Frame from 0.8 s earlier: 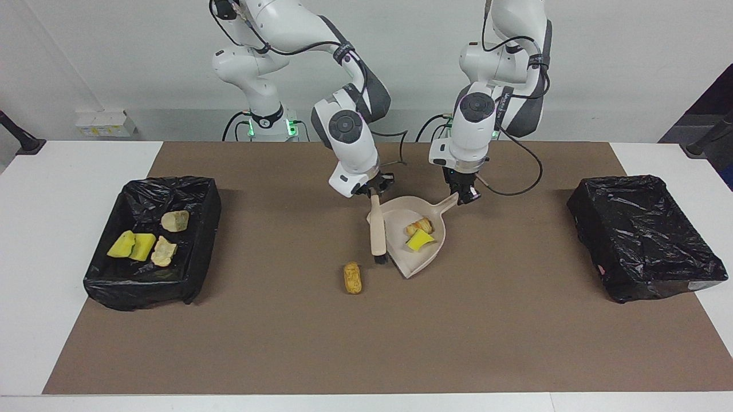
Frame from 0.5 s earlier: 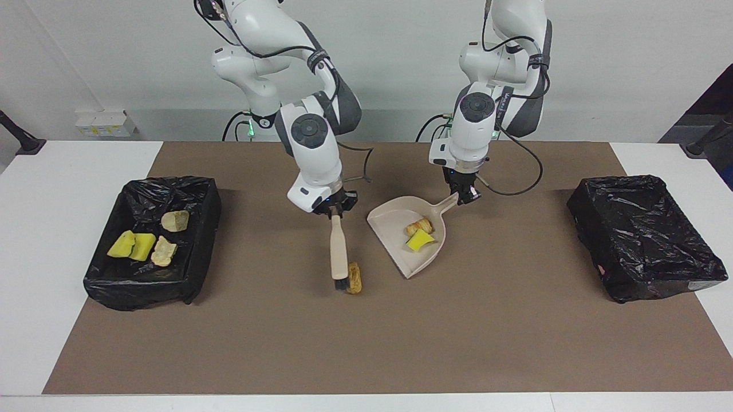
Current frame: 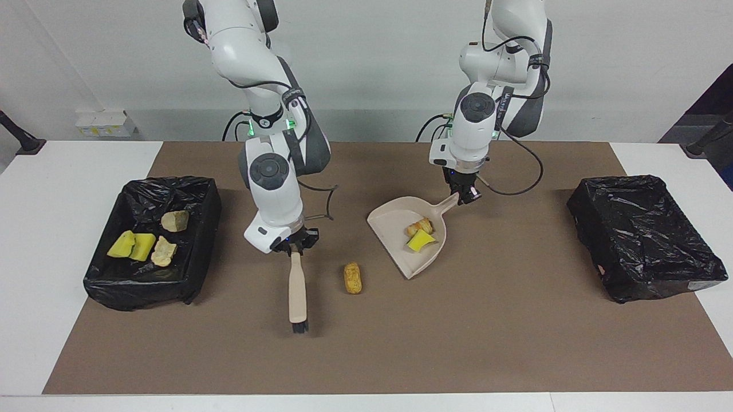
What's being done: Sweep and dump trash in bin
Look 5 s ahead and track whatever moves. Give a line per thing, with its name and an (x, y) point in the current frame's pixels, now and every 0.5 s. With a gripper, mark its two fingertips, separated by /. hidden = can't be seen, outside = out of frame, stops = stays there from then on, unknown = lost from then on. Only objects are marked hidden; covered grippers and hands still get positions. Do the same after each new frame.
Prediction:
beige hand brush: (298, 291) (350, 271) (391, 249) (399, 235) (391, 233) (361, 221) (363, 199) (392, 186) (402, 183) (395, 176) (394, 173)
beige dustpan: (410, 232) (410, 232) (410, 232) (411, 233) (412, 235) (435, 241) (528, 228) (620, 205) (657, 196) (687, 197) (696, 195)
oblong golden-brown nugget: (353, 278) (379, 268) (406, 258) (422, 253) (424, 254) (451, 261) (552, 248) (643, 222) (676, 212) (701, 213) (697, 214)
small croissant piece: (419, 228) (419, 228) (420, 227) (421, 228) (421, 229) (443, 234) (529, 219) (621, 197) (658, 188) (693, 188) (696, 186)
yellow sponge piece: (420, 240) (421, 241) (426, 239) (433, 237) (434, 238) (458, 242) (552, 225) (649, 204) (687, 196) (717, 199) (717, 198)
robot's left gripper: (454, 197)/(460, 204) (454, 197)/(461, 204) (454, 197)/(461, 204) (454, 197)/(461, 204) (456, 198)/(463, 205) (499, 188)/(509, 193) (559, 169)/(571, 175) (655, 155)/(668, 161) (722, 145)/outside outside outside
robot's right gripper: (291, 254)/(301, 253) (337, 247)/(345, 246) (384, 215)/(392, 213) (389, 204)/(397, 203) (368, 195)/(377, 194) (336, 179)/(345, 177) (349, 165)/(358, 163) (387, 154)/(396, 153) (396, 157)/(404, 157) (387, 152)/(394, 152) (388, 149)/(395, 149)

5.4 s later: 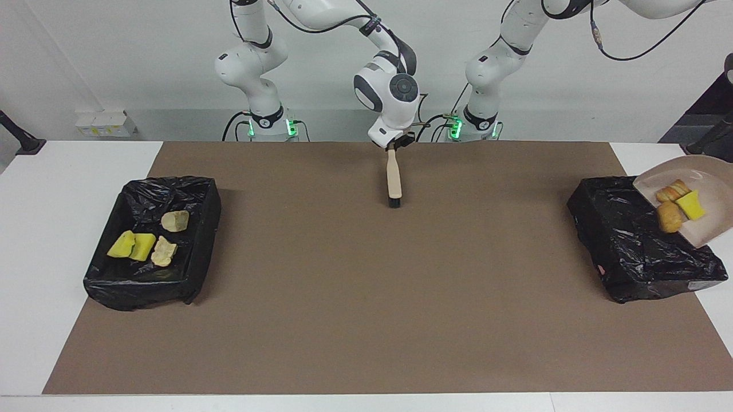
beige dustpan: (693, 196) (702, 192) (683, 206) (629, 235) (539, 257) (445, 270) (418, 282) (411, 285) (406, 285) stops
oblong golden-brown nugget: (670, 216) (610, 217) stops
small croissant piece: (672, 191) (636, 207) hidden (636, 207) stops
yellow sponge piece: (691, 205) (661, 218) hidden (661, 219) stops
robot's left gripper: outside outside outside (662, 171)/(678, 176) (536, 189)/(550, 192) (446, 204)/(458, 206) (413, 226)/(424, 228) (408, 228)/(419, 230) (399, 230)/(409, 231) (397, 231)/(426, 232) (449, 234)/(482, 232)
robot's right gripper: (387, 150)/(395, 150) (388, 152)/(404, 152) (377, 158)/(406, 158) (329, 155)/(361, 157) (250, 156)/(285, 159) (213, 149)/(250, 156) (197, 154)/(235, 162) (189, 157)/(228, 163) stops

